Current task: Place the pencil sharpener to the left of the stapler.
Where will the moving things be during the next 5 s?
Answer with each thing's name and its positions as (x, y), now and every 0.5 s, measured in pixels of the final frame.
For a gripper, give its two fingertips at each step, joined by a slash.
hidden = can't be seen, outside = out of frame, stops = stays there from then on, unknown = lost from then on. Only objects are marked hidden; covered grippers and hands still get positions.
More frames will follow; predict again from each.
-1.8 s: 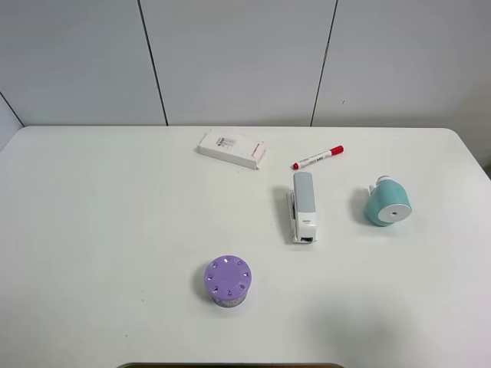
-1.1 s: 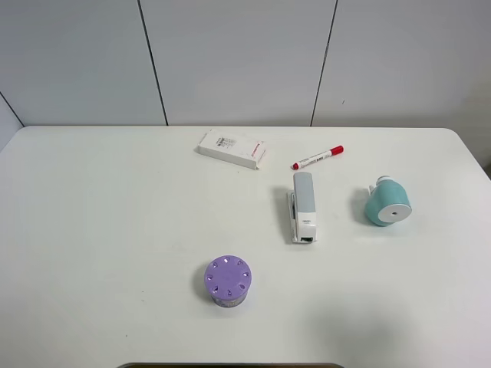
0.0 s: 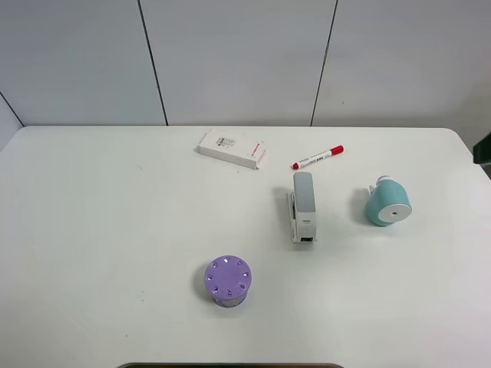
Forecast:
teal pencil sharpener: (388, 202) (388, 202) (388, 202) (388, 202) (388, 202) (388, 202) (388, 202) (387, 202) (386, 202) (386, 202) (388, 189)
black robot gripper: outside (415, 154)/(482, 154) (387, 179)/(444, 178) (374, 194)/(426, 192) (366, 200)/(415, 199) (361, 210)/(409, 207) (358, 217)/(406, 212) (361, 219)/(403, 214) (363, 220)/(401, 214) (364, 220)/(400, 214) (365, 207)/(404, 202)

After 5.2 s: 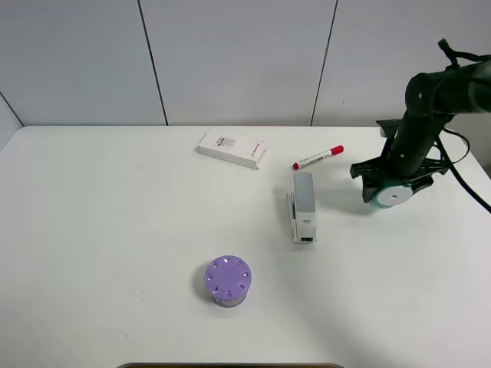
teal pencil sharpener: (389, 184) (396, 153) (372, 143) (321, 151) (270, 163) (252, 177) (252, 195) (249, 208) stops
black robot gripper: (366, 202)/(405, 197) (369, 171)/(415, 166) (345, 164)/(393, 156) (295, 177)/(339, 163) (248, 191)/(285, 173) (234, 202)/(268, 182) (235, 220)/(266, 200) (234, 231)/(264, 213) (233, 232)/(264, 213) (227, 233)/(265, 215) (223, 218)/(262, 202)

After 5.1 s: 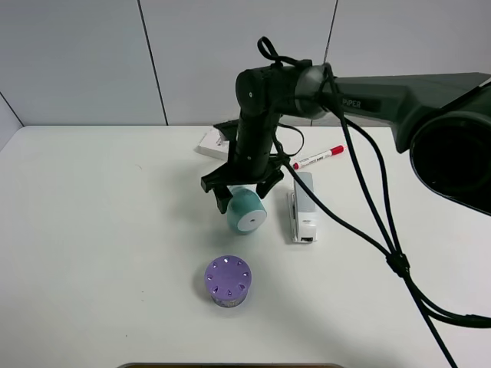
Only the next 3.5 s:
black robot gripper: (222, 214)/(262, 199) (218, 163)/(261, 147) (240, 108)/(290, 91) outside outside outside outside outside

